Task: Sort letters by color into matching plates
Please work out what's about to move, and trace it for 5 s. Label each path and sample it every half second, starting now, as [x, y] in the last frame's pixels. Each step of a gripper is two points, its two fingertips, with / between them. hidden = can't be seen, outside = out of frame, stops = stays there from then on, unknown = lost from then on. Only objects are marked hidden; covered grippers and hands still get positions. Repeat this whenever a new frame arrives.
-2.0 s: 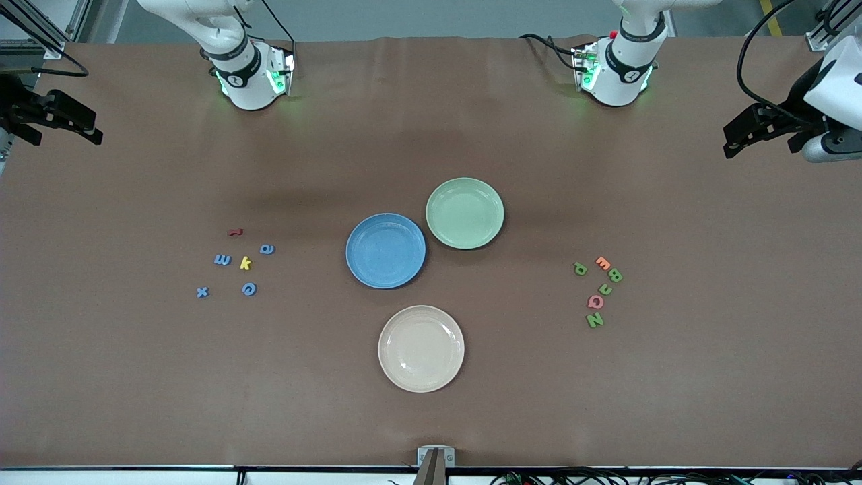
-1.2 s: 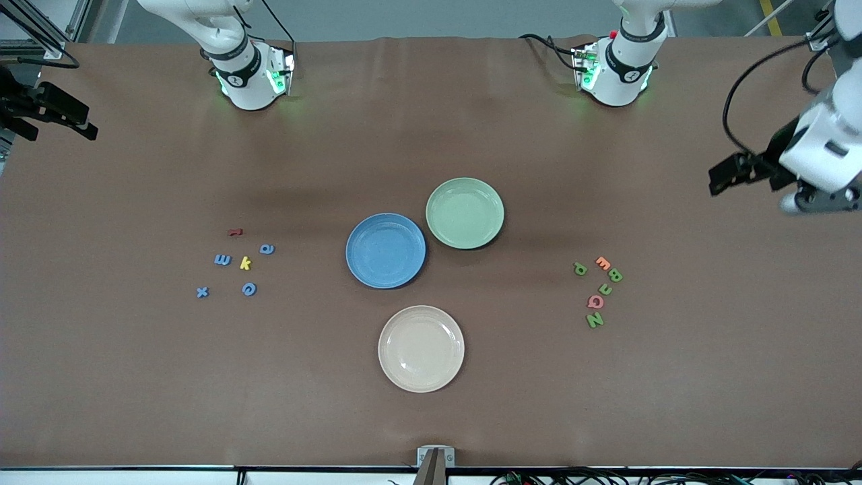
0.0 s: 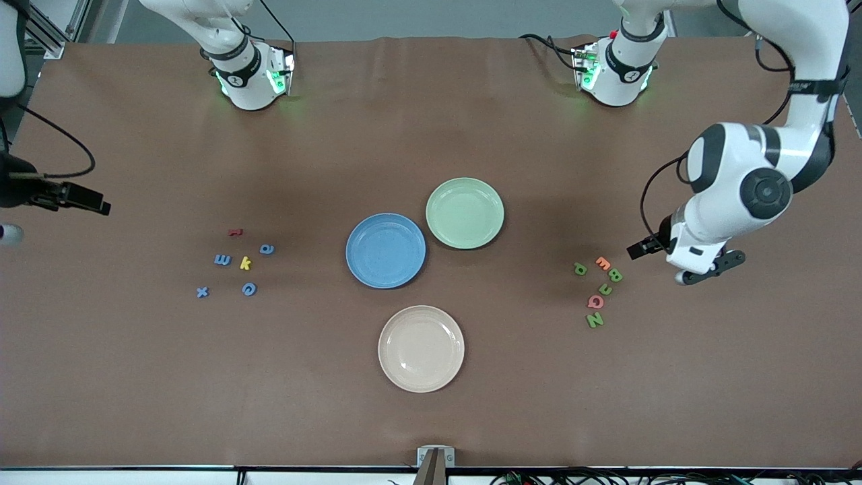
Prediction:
robot's left gripper: [634, 254]/[667, 239] [618, 266]/[643, 255] [614, 275]/[635, 265] [611, 281]/[630, 272] [609, 281]/[628, 272] [612, 280]/[621, 276] [614, 271]/[624, 267] [589, 249]/[600, 245] [542, 233]/[553, 228] [490, 216]/[499, 211] [470, 209]/[482, 201]
robot's right gripper: [61, 206]/[108, 210] [98, 238]/[140, 242] [173, 251]/[205, 255] [198, 252]/[223, 256] [210, 256]/[234, 260] [211, 256]/[234, 260] [214, 258]/[232, 262] [216, 260]/[230, 262] [216, 260]/[229, 263] [221, 251]/[235, 256] [324, 235]/[337, 244]

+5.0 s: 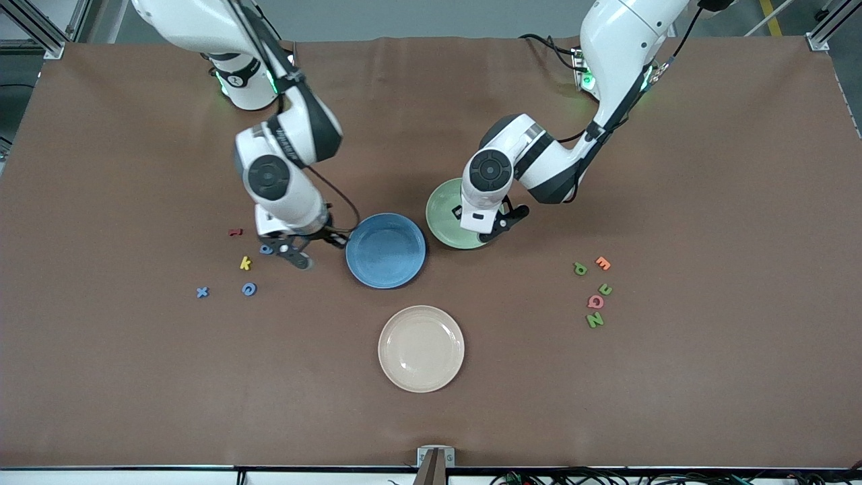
green lowercase letter b: [580, 268] [580, 268] [580, 268] [580, 268] [580, 268] [580, 268] [580, 268] [579, 268] [570, 265] [545, 252] hidden
robot's left gripper: [470, 209]/[482, 201] [488, 237]/[516, 214] [562, 268]/[587, 241] [590, 272]/[608, 246] [581, 282]/[592, 259] [576, 278]/[585, 260] [575, 279]/[584, 262] [576, 276]/[581, 267] [570, 274]/[575, 266] [525, 254]/[530, 246] [469, 225]/[475, 217]
robot's right gripper: [327, 235]/[340, 243] [373, 247]/[384, 256] [366, 254]/[378, 264] [361, 248]/[387, 271] [333, 261]/[365, 278] [254, 290]/[289, 299] [228, 292]/[261, 297] [234, 288]/[261, 291] [243, 289]/[256, 291] [244, 287]/[257, 289] [300, 271]/[312, 276]

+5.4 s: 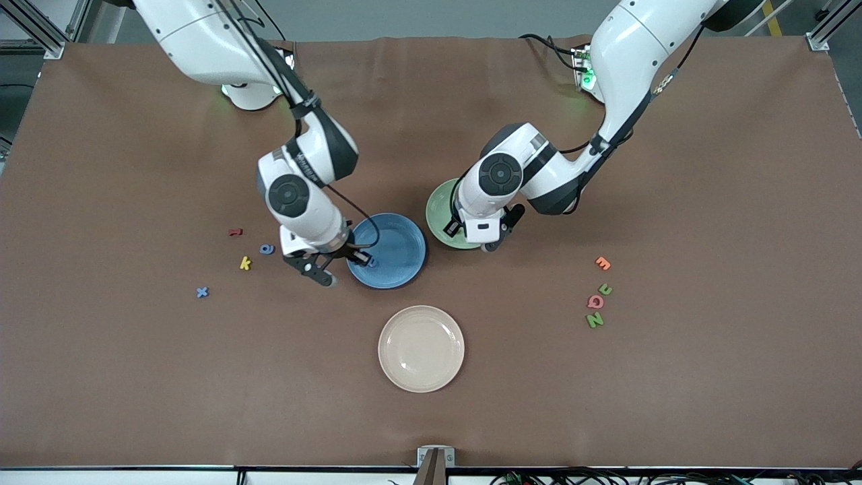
robot's left gripper: [452, 226]/[463, 212] [476, 255]/[499, 227] [560, 284]/[585, 262] [609, 291]/[635, 278] [609, 283]/[637, 285] [608, 284]/[630, 296] [600, 286]/[618, 298] [595, 286]/[611, 298] [597, 287]/[611, 296] [603, 288]/[612, 294] [576, 274]/[586, 279]
robot's right gripper: [351, 255]/[362, 262] [396, 249]/[407, 256] [398, 251]/[413, 261] [381, 253]/[409, 273] [335, 262]/[368, 277] [273, 261]/[308, 270] [253, 254]/[286, 258] [248, 250]/[281, 253] [251, 250]/[280, 252] [256, 249]/[278, 251] [262, 249]/[275, 250]

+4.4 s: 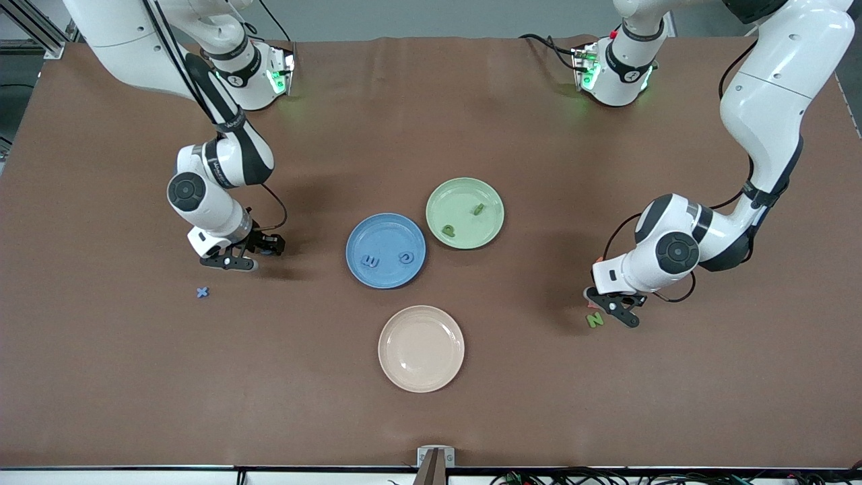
robot's left gripper: [601, 289]/[609, 295] [592, 279]/[602, 285] [537, 259]/[547, 262] [478, 224]/[489, 225] [457, 208]/[472, 207] [466, 229]/[501, 224] [539, 276]/[573, 277] [573, 303]/[605, 298] [591, 326]/[618, 315] stops
robot's right gripper: [254, 250]/[279, 252] [259, 249]/[276, 250] [263, 249]/[275, 251] [303, 244]/[316, 248] [350, 231]/[362, 236] [380, 231]/[391, 237] [379, 231]/[402, 243] [350, 243]/[381, 255] [268, 269]/[303, 279] [197, 285]/[233, 286] [166, 296]/[201, 290]

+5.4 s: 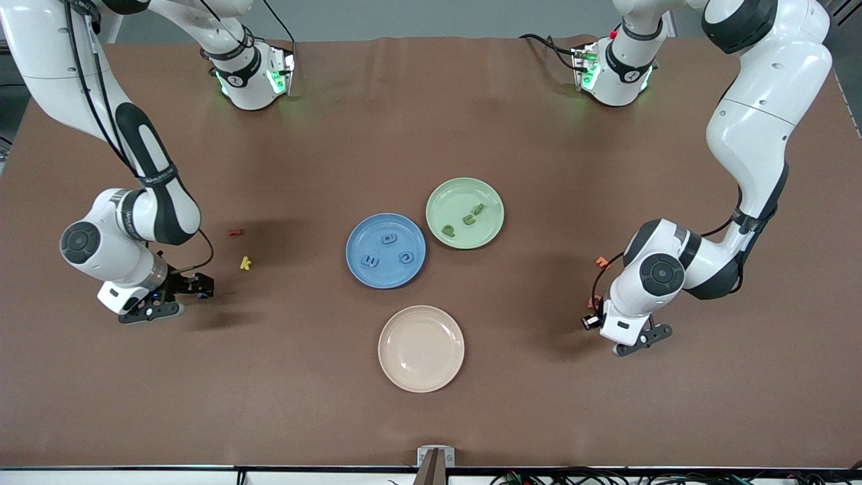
robot's left gripper: [593, 325]/[605, 320] [589, 327]/[600, 322] [562, 309]/[575, 306] [507, 270]/[520, 266] [461, 226]/[473, 221] [445, 199]/[456, 194] [443, 204]/[459, 195] [457, 242]/[489, 222] [549, 287]/[588, 269] [619, 281]/[664, 263] [631, 261]/[679, 243]
robot's right gripper: [175, 301]/[210, 294] [187, 295]/[221, 288] [194, 295]/[214, 291] [199, 294]/[209, 292] [220, 283]/[230, 282] [305, 259]/[315, 261] [358, 248]/[367, 252] [373, 254]/[382, 258] [363, 252]/[389, 263] [356, 251]/[387, 265] [311, 261]/[345, 272]

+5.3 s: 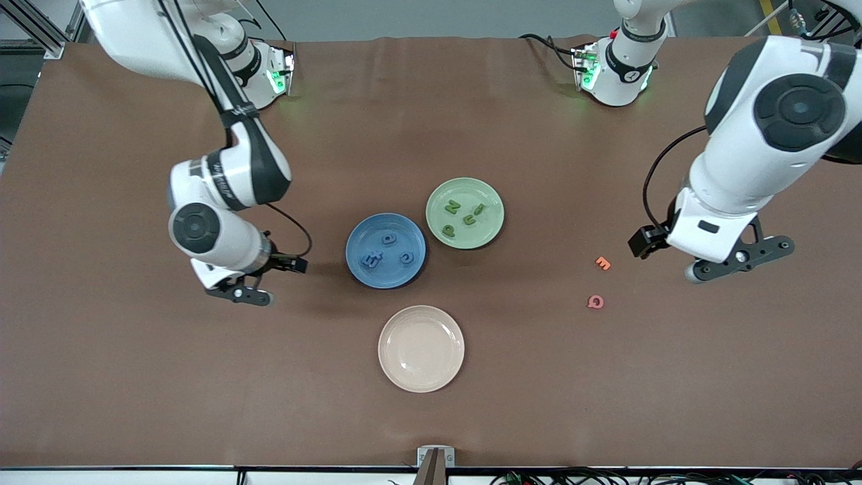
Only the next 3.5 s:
robot's left gripper: [641, 254]/[691, 238] [685, 219]/[738, 207] [727, 169]/[783, 160] [735, 154]/[792, 148] [724, 148]/[781, 143] [698, 146]/[755, 142] [713, 149]/[770, 143] [719, 148]/[777, 142]
robot's right gripper: [263, 261]/[301, 268] [205, 250]/[246, 253] [140, 226]/[184, 226] [89, 198]/[137, 199] [58, 192]/[111, 194] [49, 184]/[103, 186] [54, 171]/[108, 172] [43, 157]/[100, 158]

